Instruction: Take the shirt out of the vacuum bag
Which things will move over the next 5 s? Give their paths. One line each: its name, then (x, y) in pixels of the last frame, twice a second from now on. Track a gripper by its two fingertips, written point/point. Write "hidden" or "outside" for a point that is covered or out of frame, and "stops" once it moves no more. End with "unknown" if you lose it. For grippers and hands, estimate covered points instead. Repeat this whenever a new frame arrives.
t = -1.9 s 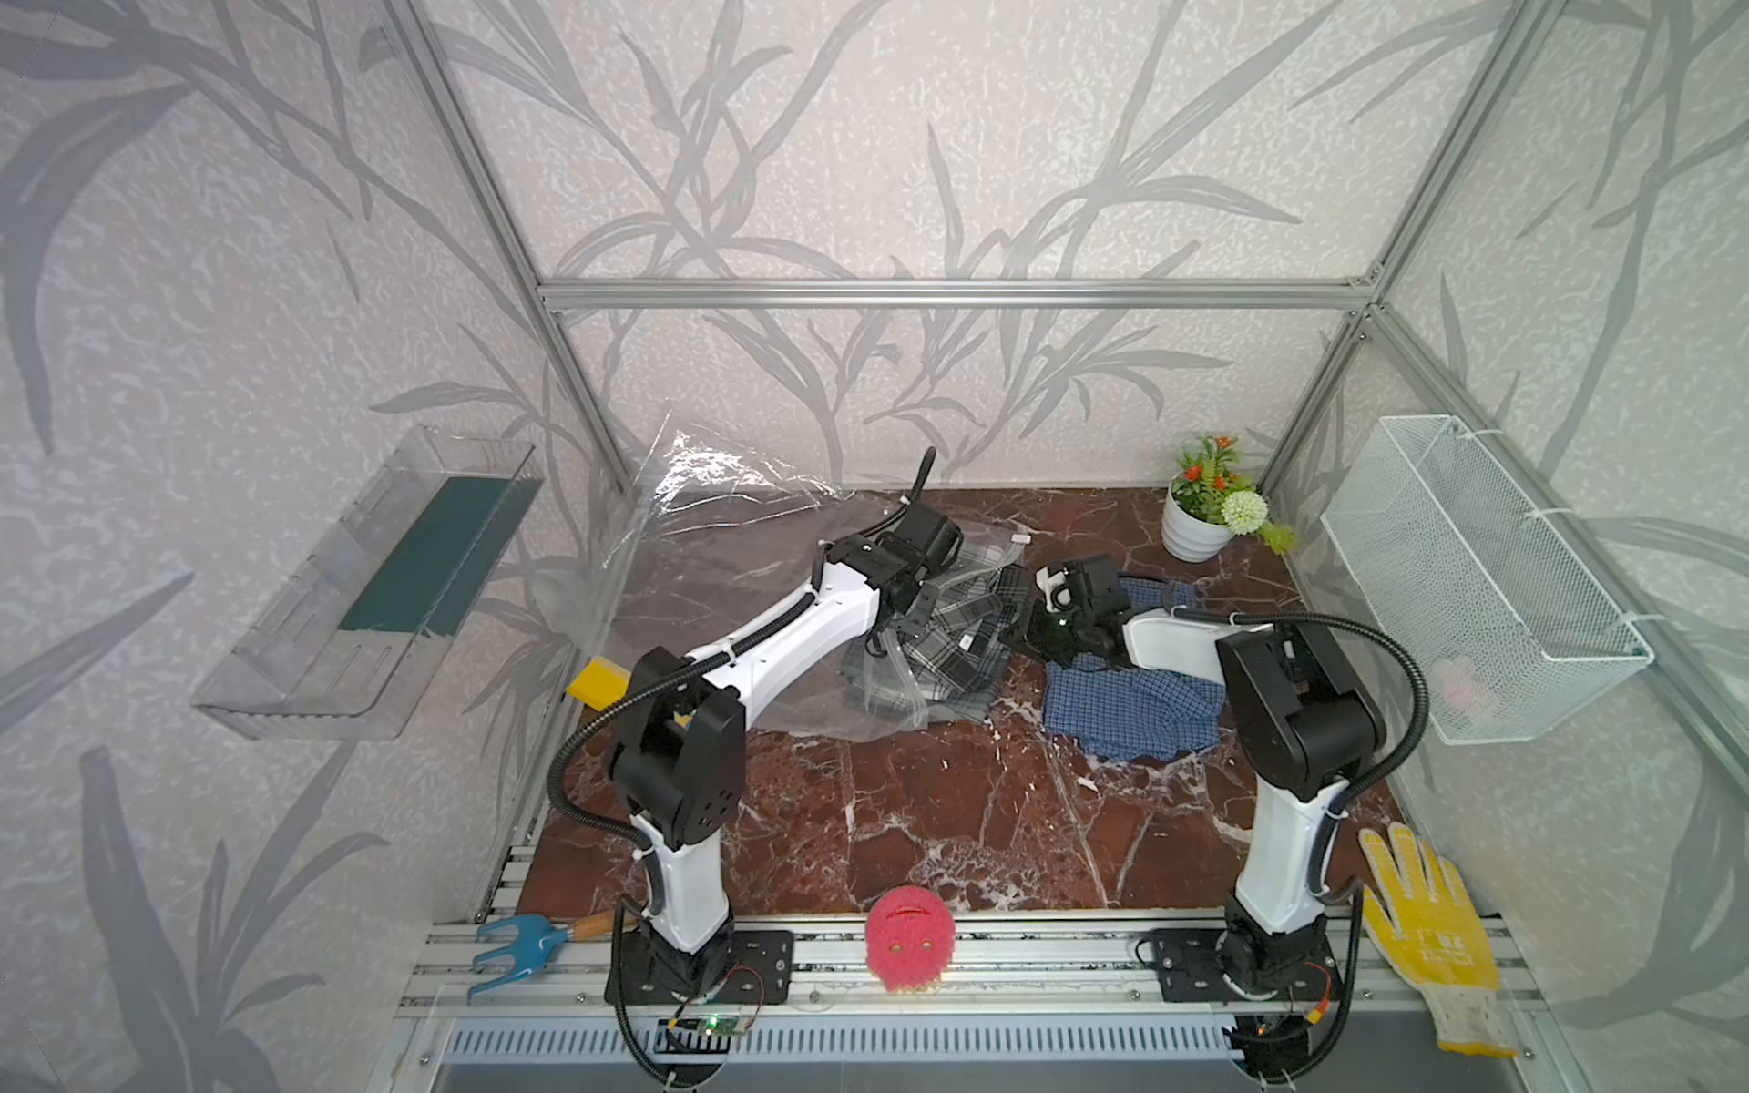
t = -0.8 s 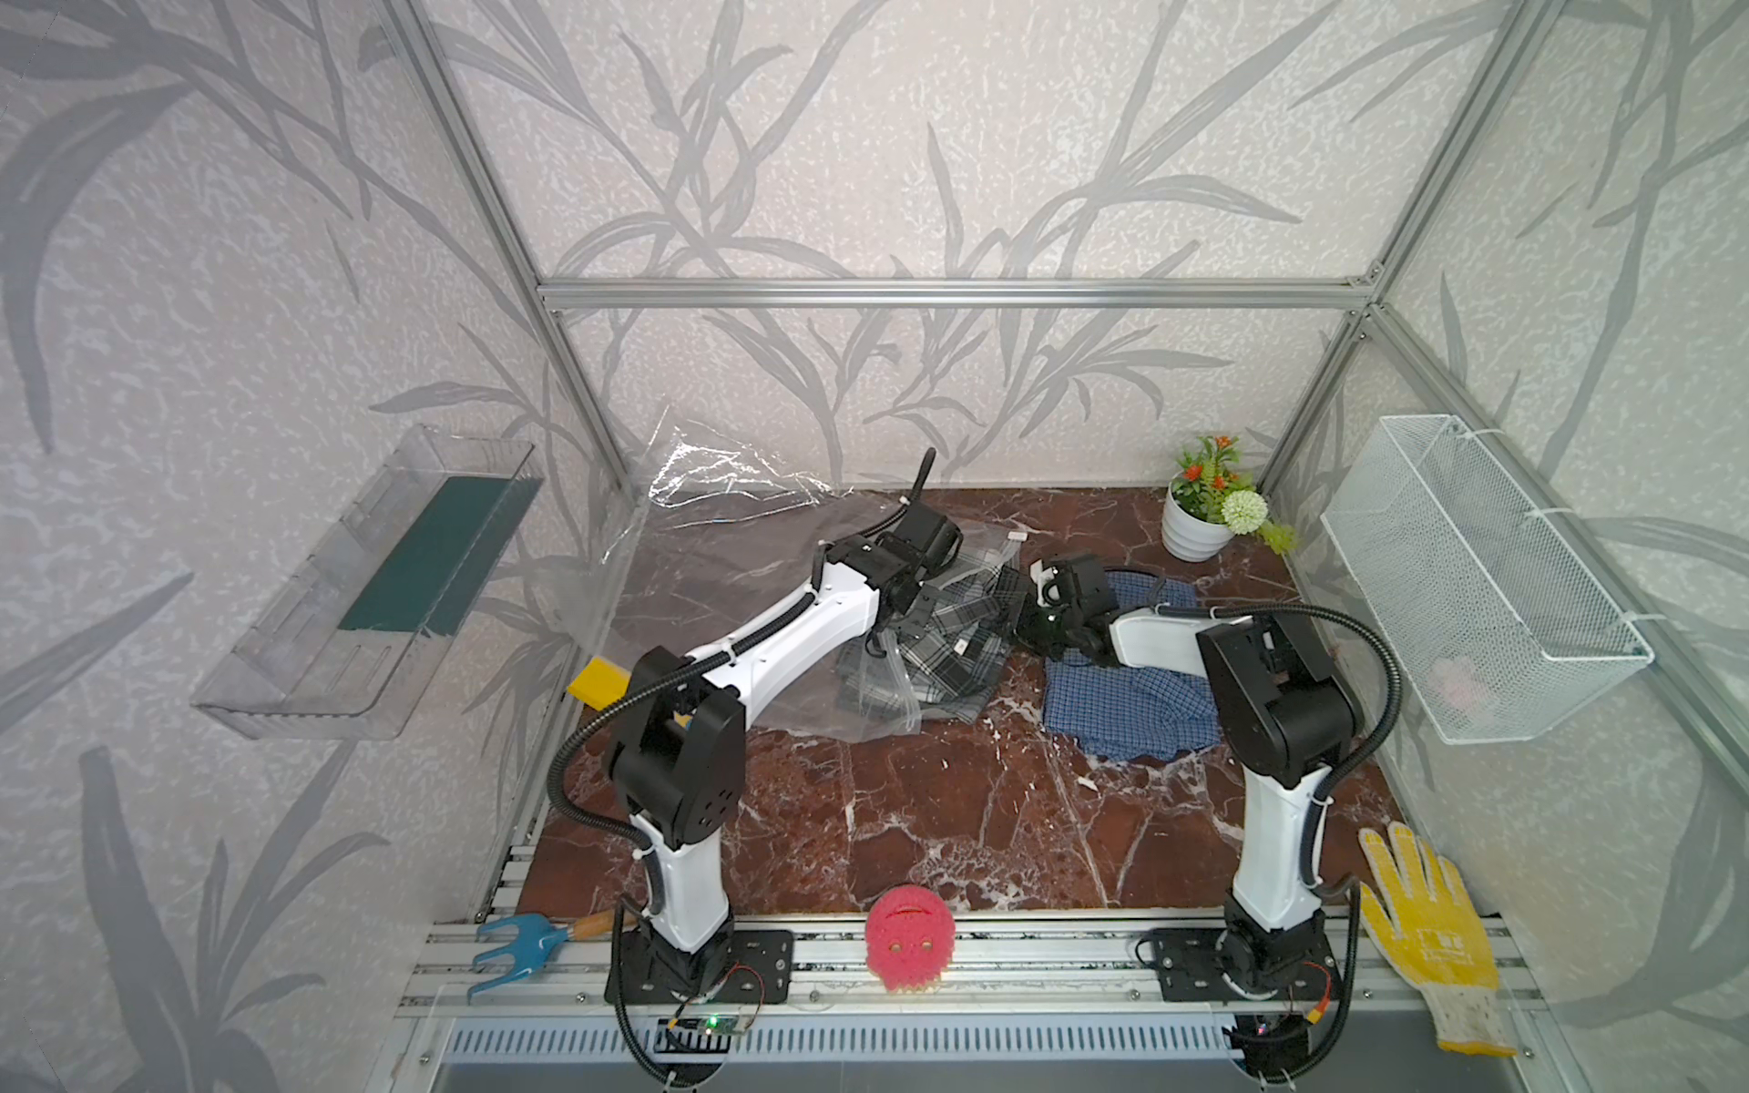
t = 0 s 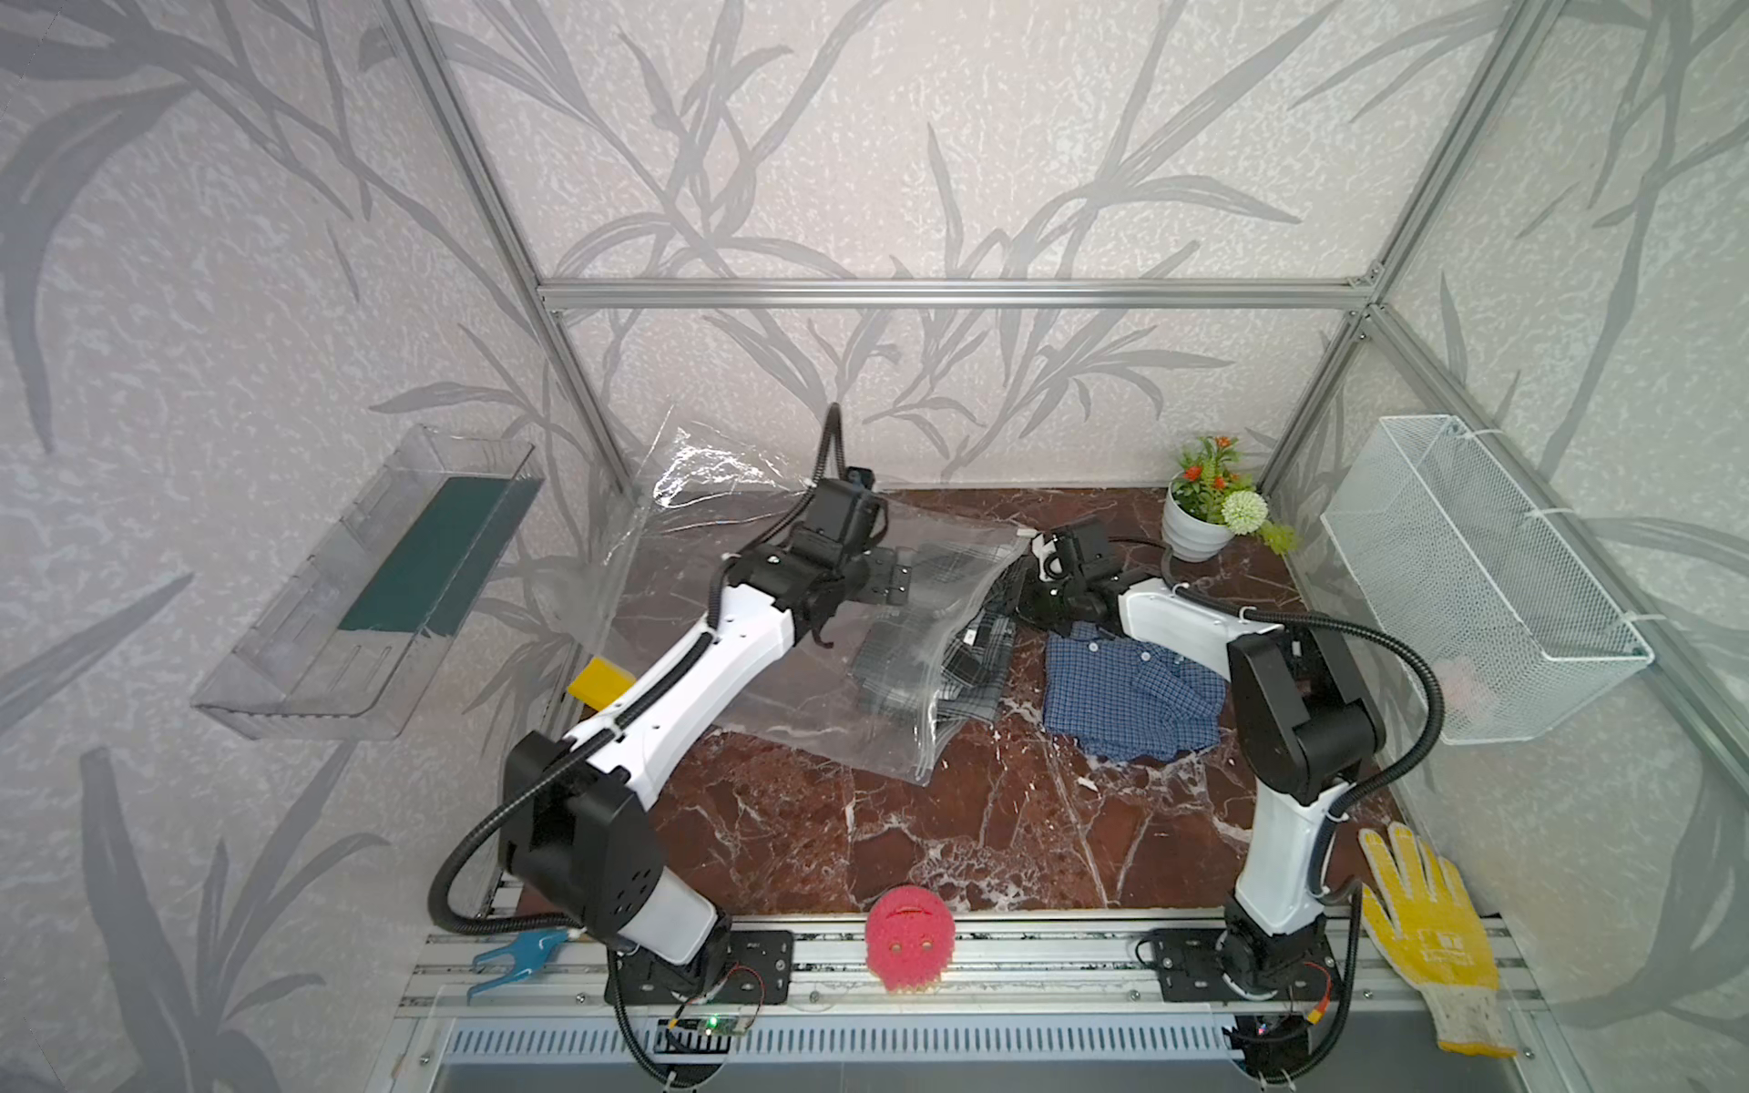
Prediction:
grey plaid shirt: (932, 634) (922, 632) (923, 631) (974, 638) (1045, 652) (1088, 660) (1113, 661) (1131, 661) stops
robot's left gripper: (829, 558)/(898, 568) (770, 616)/(816, 606) (757, 622)/(799, 609) (760, 626)/(798, 613) (759, 624)/(796, 611) (760, 620)/(791, 608) (761, 618)/(792, 606) (761, 618)/(793, 606) (763, 617)/(795, 604) (765, 624)/(806, 611) (714, 573)/(780, 551)
robot's right gripper: (1000, 607)/(1003, 609) (985, 602)/(988, 603) (987, 613)/(990, 615) (1020, 603)/(1024, 604) (1089, 609)/(1093, 610) (1126, 605)/(1129, 607) (1173, 602)/(1176, 604) (1181, 632)/(1184, 633) (1189, 622)/(1192, 623) (1198, 628)/(1231, 634) (1208, 619)/(1282, 640)

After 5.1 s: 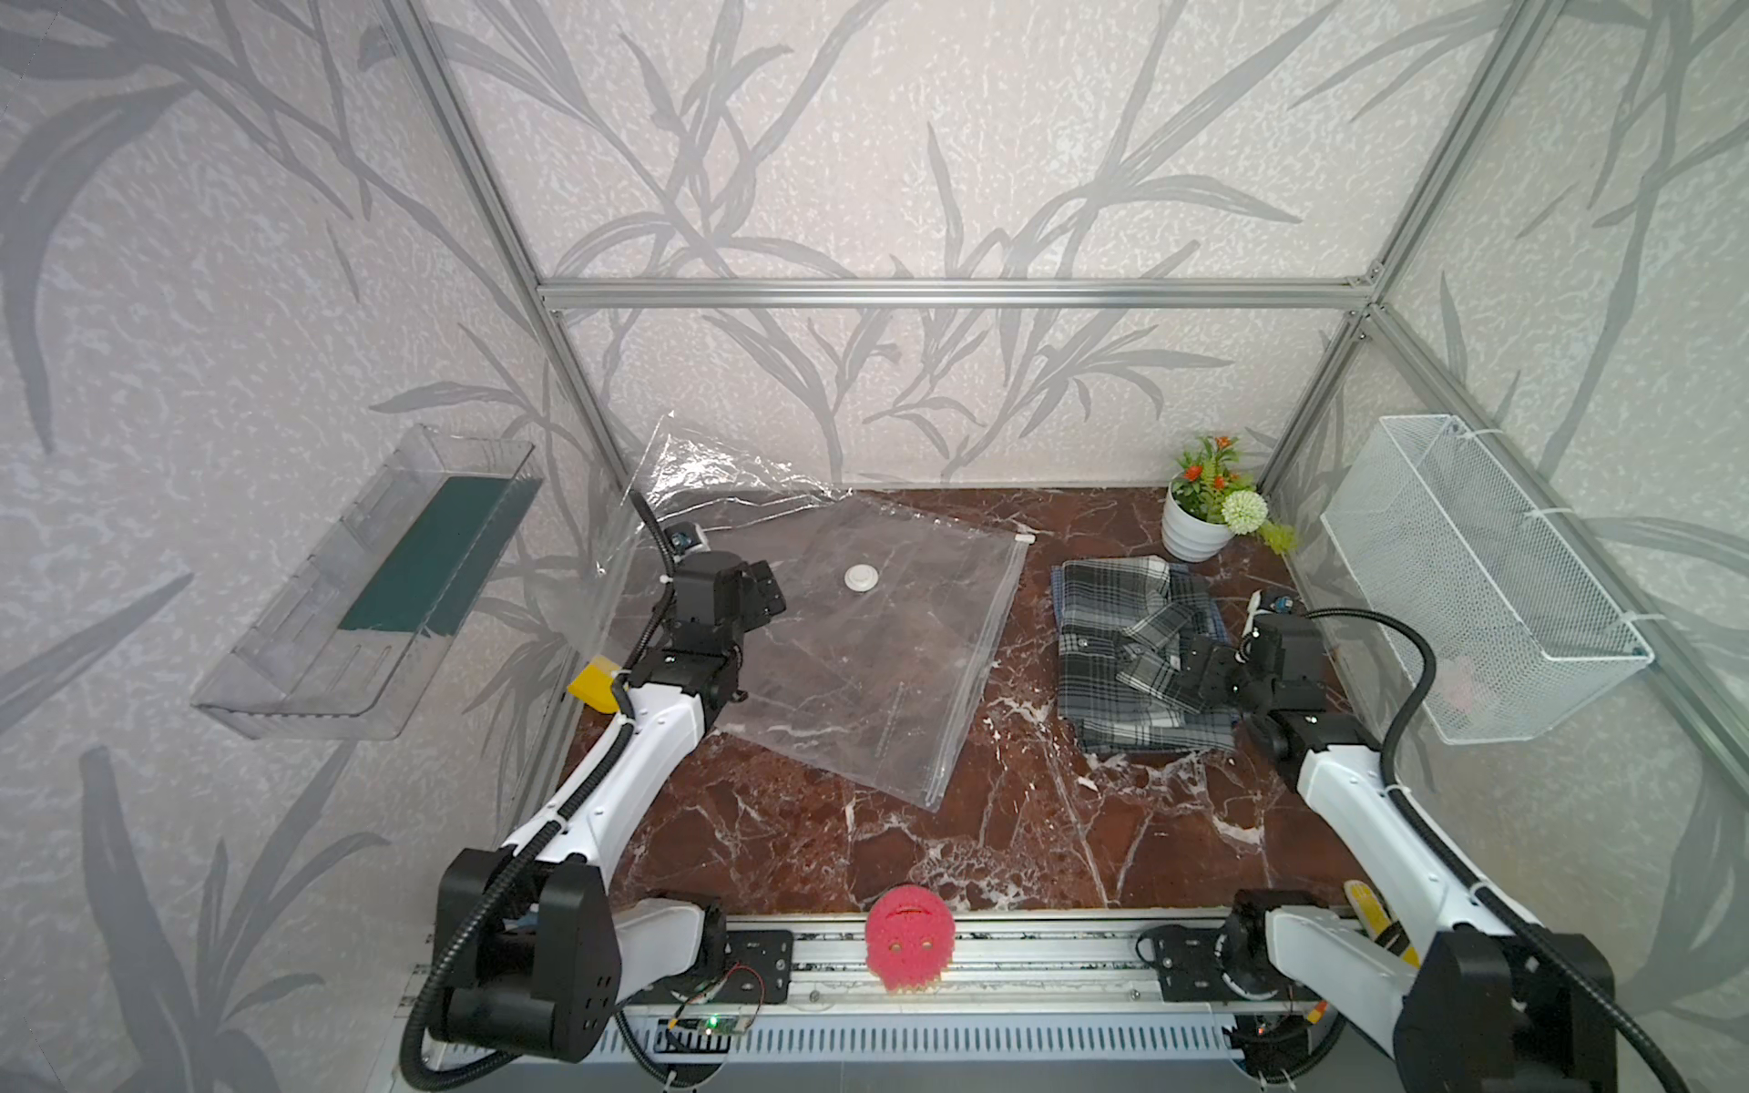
robot's left gripper: (690, 597)/(757, 571) (654, 657)/(719, 631) (680, 643)/(746, 630) stops
robot's right gripper: (1195, 647)/(1268, 669) (1173, 658)/(1243, 672) (1121, 646)/(1186, 640) stops

